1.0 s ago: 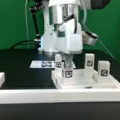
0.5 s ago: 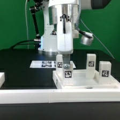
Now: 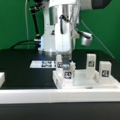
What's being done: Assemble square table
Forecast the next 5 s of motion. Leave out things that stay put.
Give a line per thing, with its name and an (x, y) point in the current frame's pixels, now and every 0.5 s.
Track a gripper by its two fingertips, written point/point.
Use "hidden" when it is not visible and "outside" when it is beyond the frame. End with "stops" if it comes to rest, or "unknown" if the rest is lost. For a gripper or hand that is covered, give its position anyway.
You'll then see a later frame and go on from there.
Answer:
white square tabletop with attached legs: (83, 80) (83, 80) (83, 80) (83, 80) (83, 80) (82, 80) (85, 81) stops
gripper: (68, 66)/(67, 69) (67, 66)/(77, 69) (66, 67)/(82, 69) (61, 67)/(83, 68) (58, 67)/(76, 67) (62, 67)/(72, 67) (65, 66)/(73, 68) (68, 66)/(71, 68) (70, 66)/(69, 68) (69, 66)/(70, 69) (66, 66)/(76, 69)

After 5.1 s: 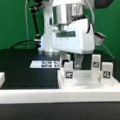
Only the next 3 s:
white table leg with tags: (69, 74) (69, 74) (69, 74) (68, 74) (67, 75) (66, 75) (67, 75)
gripper: (66, 66)/(77, 69) (62, 66)/(80, 68) (62, 66)/(84, 68) (65, 67)/(75, 67) (64, 67)/(74, 67) (63, 66)/(72, 67) (69, 62)/(89, 65)

